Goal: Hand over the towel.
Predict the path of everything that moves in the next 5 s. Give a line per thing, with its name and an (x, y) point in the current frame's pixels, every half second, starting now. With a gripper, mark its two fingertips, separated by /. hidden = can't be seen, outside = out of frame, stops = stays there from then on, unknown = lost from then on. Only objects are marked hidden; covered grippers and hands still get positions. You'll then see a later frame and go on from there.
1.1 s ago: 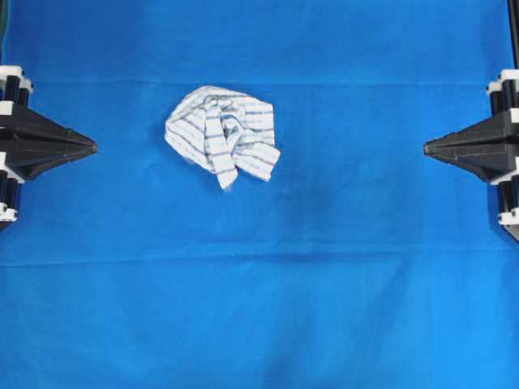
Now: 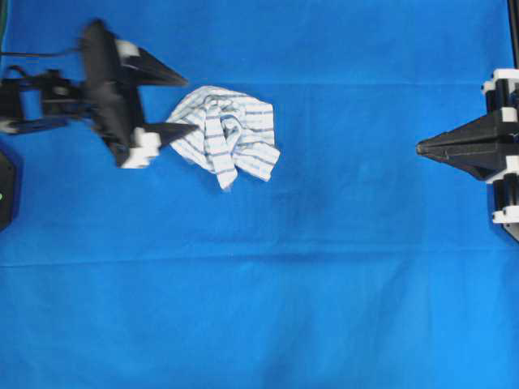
white towel with blue stripes: (223, 134) (224, 134) (225, 133) (223, 140) (215, 155) (213, 155) (213, 155) (206, 153) (198, 151) (196, 153) (193, 155)
left gripper: (187, 82)/(199, 127) (212, 104)/(221, 146) (219, 122)/(224, 145) (217, 117)/(222, 132) (209, 129)/(213, 147) (206, 129)/(211, 147) (206, 129)/(211, 147) (206, 129)/(210, 147) (207, 132)/(211, 150) (201, 126)/(203, 158) (189, 110)/(188, 168)
right gripper: (417, 147)/(417, 152) (409, 150)/(409, 155) (405, 151)/(405, 156) (406, 149)/(406, 154) (405, 148)/(405, 153) (379, 142)/(379, 159) (299, 135)/(298, 179) (215, 138)/(210, 190) (196, 144)/(192, 183) (200, 153)/(198, 181) (203, 158)/(200, 187)

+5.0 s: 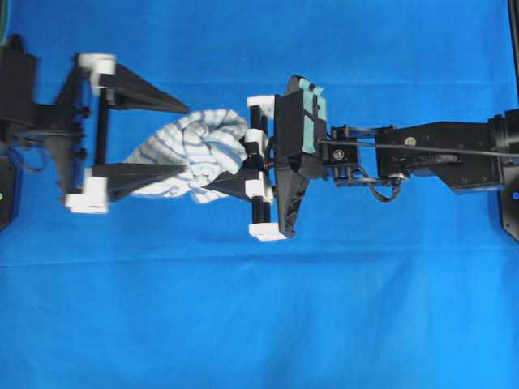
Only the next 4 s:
white towel with blue stripes: (193, 155) (225, 152) (235, 158) (240, 173) stops
left gripper: (189, 109)/(187, 169) (110, 99)/(106, 160) (110, 100)/(106, 160) (115, 102)/(112, 162) (116, 102)/(113, 163) (116, 102)/(113, 164) (116, 102)/(113, 164) (105, 102)/(102, 164) (86, 101)/(82, 164)
right gripper: (203, 158)/(200, 187) (240, 156)/(238, 185) (252, 160)/(251, 189) (246, 167)/(243, 192) (244, 163)/(240, 197) (254, 153)/(250, 194) (275, 140)/(274, 182) (316, 123)/(316, 169) (356, 116)/(358, 163)

